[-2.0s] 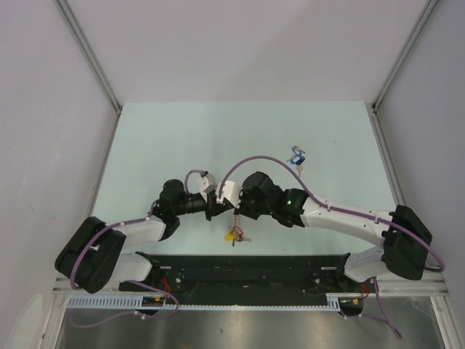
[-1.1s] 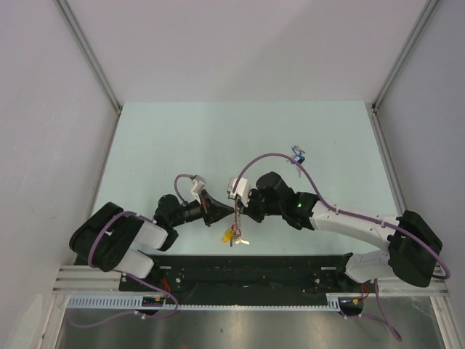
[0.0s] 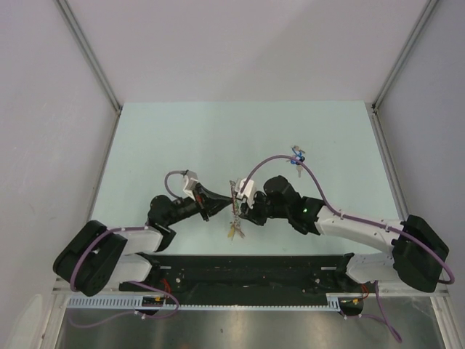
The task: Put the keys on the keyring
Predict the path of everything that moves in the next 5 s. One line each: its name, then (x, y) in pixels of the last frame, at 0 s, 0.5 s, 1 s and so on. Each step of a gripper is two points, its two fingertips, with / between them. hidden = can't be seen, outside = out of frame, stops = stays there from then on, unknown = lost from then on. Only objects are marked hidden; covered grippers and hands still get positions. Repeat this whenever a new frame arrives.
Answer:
metal keyring with red handle and tagged keys: (235, 206) (235, 204) (236, 204) (236, 204) (242, 208) (242, 211) (243, 212) (243, 214) (242, 211) stops
key with green tag: (238, 204) (238, 201) (238, 201) (238, 201) (244, 206) (245, 208) (246, 209) (246, 211) (245, 208) stops
robot's left gripper: (233, 199)/(233, 199) (233, 197)/(233, 197) (234, 197)/(234, 197) (234, 197)/(234, 197) (229, 190)/(233, 200) (238, 202)/(241, 211) (240, 203)/(241, 206) (242, 207)/(242, 209) (242, 207)/(242, 207) stops
robot's right gripper: (240, 215)/(241, 211) (242, 206)/(246, 196) (238, 202)/(241, 193) (238, 198)/(238, 198) (244, 203)/(244, 203) (245, 205)/(245, 205) (246, 206)/(246, 206) (246, 207)/(246, 207) (246, 205)/(246, 205) (247, 205)/(248, 202) (245, 206)/(247, 200)

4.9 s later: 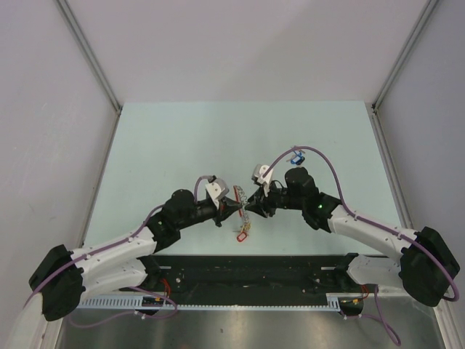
robot's left gripper: (242, 205)/(242, 205) (240, 204)/(240, 204) (238, 202)/(238, 202) (237, 200)/(238, 201) (228, 186)/(235, 194) (233, 191)/(238, 197) (229, 192)/(235, 198) (234, 202)/(237, 207) (239, 212)/(240, 216) (235, 209)/(238, 215) (234, 207)/(237, 213)
robot's right gripper: (245, 207)/(248, 200) (245, 204)/(245, 204) (241, 205)/(241, 205) (240, 206)/(240, 206) (246, 200)/(246, 200) (248, 201)/(248, 201) (248, 203)/(248, 203) (248, 204)/(248, 204) (246, 204)/(246, 204) (244, 207)/(244, 207) (244, 208)/(244, 208)

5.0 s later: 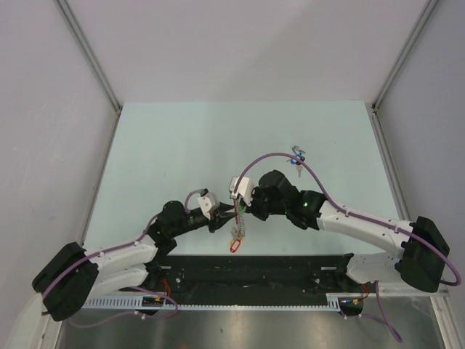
robot's left gripper: (234, 207)/(237, 213) (238, 211)/(239, 214) (240, 208)/(240, 208) (238, 205)/(238, 205) (238, 206)/(238, 206) (232, 191)/(236, 197) (237, 200)/(240, 205) (238, 205)/(241, 208) (238, 212)/(241, 215) (239, 209)/(242, 213) (242, 211)/(244, 213)

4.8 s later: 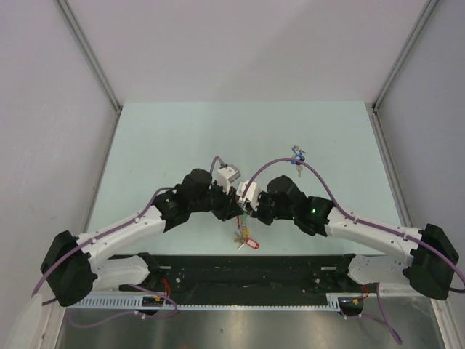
metal keyring with red handle and tagged keys: (242, 219) (241, 219) (239, 217) (237, 214) (242, 208) (248, 201) (256, 193) (252, 188) (227, 194) (240, 191) (242, 187)
key with green tag: (246, 214) (245, 214) (244, 213) (242, 211) (246, 205) (252, 199) (261, 189) (258, 184) (237, 191) (253, 190) (255, 183)
robot's left gripper: (241, 210)/(243, 212) (243, 213)/(243, 213) (240, 209)/(240, 209) (240, 206)/(240, 206) (234, 197)/(241, 203) (211, 175)/(233, 186) (173, 159)/(198, 165) (161, 168)/(187, 170) (155, 167)/(181, 169) stops
robot's right gripper: (247, 212)/(247, 212) (248, 212)/(248, 212) (246, 209)/(246, 209) (243, 212)/(243, 212) (246, 209)/(246, 209) (253, 198)/(253, 198) (264, 187)/(264, 187) (261, 180)/(261, 180) (234, 189)/(234, 189) (254, 186)/(254, 186) (256, 177)/(256, 177)

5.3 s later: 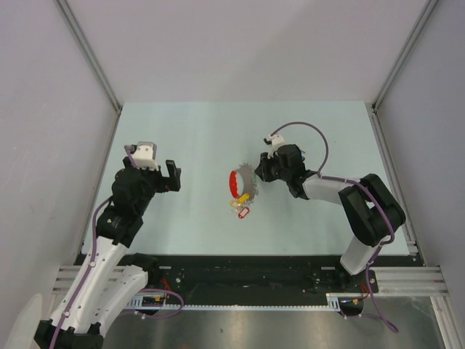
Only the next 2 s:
robot's left gripper: (152, 167)/(179, 169) (141, 167)/(169, 166) (114, 171)/(143, 164) (107, 175)/(136, 166) (107, 175)/(136, 166)
robot's right gripper: (256, 170)/(259, 169) (278, 141)/(298, 139) (341, 138)/(369, 148) (356, 169)/(386, 176) (355, 173)/(385, 178)

